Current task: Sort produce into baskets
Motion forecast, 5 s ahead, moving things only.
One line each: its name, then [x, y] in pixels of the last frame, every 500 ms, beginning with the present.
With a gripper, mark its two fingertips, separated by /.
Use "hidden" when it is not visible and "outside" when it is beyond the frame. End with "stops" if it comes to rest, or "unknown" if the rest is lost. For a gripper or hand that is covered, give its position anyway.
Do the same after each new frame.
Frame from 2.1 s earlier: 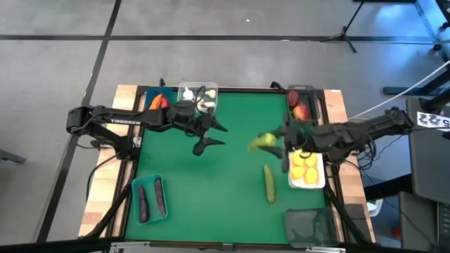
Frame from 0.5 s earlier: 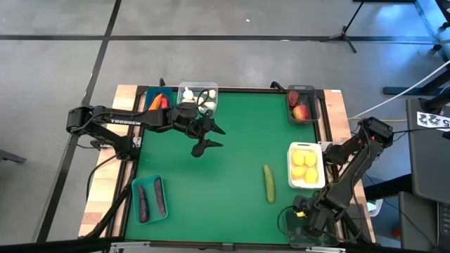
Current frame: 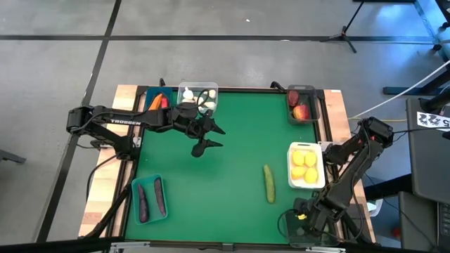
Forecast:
long green cucumber: [269, 183] [269, 183] [269, 183] [269, 183] [269, 183] [269, 183] [269, 185] [268, 195] [268, 201] [267, 201] [265, 191]
robot's left gripper: [225, 134]/[222, 145] [225, 134]/[222, 145] [225, 137]/[222, 148] [242, 159]/[237, 170] [262, 170]/[253, 179] [269, 166]/[262, 174] [274, 165]/[268, 175] [248, 171]/[241, 179] [235, 168]/[228, 176] [224, 155]/[218, 165] [218, 147]/[213, 159]
robot's right gripper: [311, 227]/[313, 219] [310, 232]/[313, 220] [298, 227]/[301, 215] [281, 197]/[282, 186] [282, 195]/[281, 183] [282, 195]/[281, 183] [281, 194]/[280, 181] [281, 194]/[280, 182] [277, 200]/[278, 188] [274, 214]/[274, 201] [269, 205]/[269, 193]

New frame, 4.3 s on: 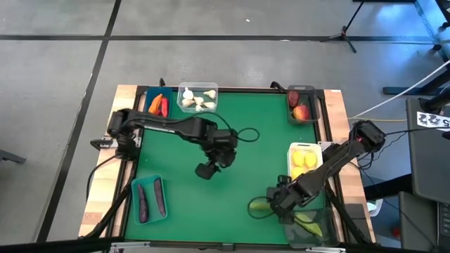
long green cucumber: [268, 204] [266, 195] [263, 185] [261, 175] [259, 173] [262, 176] [263, 176] [264, 177] [264, 177] [281, 192] [300, 213]
robot's left gripper: [226, 163]/[220, 172] [221, 148]/[216, 160] [217, 147]/[212, 159] [213, 139]/[209, 150] [228, 145]/[225, 156] [224, 154]/[222, 165] stops
robot's right gripper: [278, 210]/[278, 197] [270, 207]/[271, 194] [260, 193]/[261, 181] [237, 176]/[236, 164] [266, 170]/[270, 158] [261, 173]/[268, 164] [253, 177]/[260, 168] [259, 178]/[263, 168] [257, 174]/[260, 169] [264, 185]/[266, 178] [297, 218]/[301, 211]

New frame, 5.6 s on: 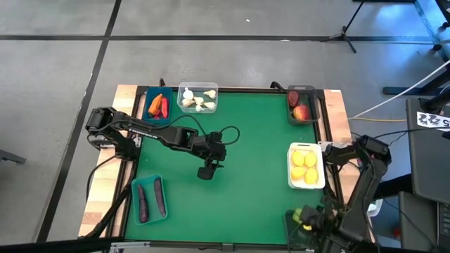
long green cucumber: [310, 223] [308, 227] [307, 231] stops
robot's left gripper: [226, 155]/[223, 167] [226, 155]/[223, 167] [226, 155]/[223, 167] [226, 155]/[223, 167] [227, 155]/[224, 167] [223, 154]/[219, 167] [177, 126]/[172, 142] [143, 119]/[137, 135] [142, 119]/[135, 135] [161, 135]/[154, 149] [160, 141]/[153, 152]
robot's right gripper: [310, 225]/[314, 217] [308, 231]/[309, 222] [305, 237]/[305, 228] [309, 239]/[309, 229] [304, 238]/[306, 223] [281, 216]/[282, 200] [293, 186]/[290, 167] [318, 156]/[314, 136] [327, 146]/[321, 129] [327, 153]/[319, 139] [315, 165]/[307, 152]

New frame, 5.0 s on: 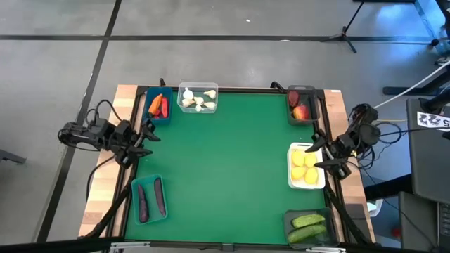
robot's left gripper: [160, 141]/[153, 152] [159, 161]/[147, 170] [160, 172]/[148, 180] [171, 164]/[164, 174] [177, 144]/[175, 155] stops
robot's right gripper: [315, 165]/[307, 152] [314, 178]/[305, 165] [310, 187]/[300, 174] [308, 188]/[299, 176] [298, 181]/[293, 168] [300, 173]/[296, 159] [290, 159]/[286, 147] [284, 152]/[282, 140] stops

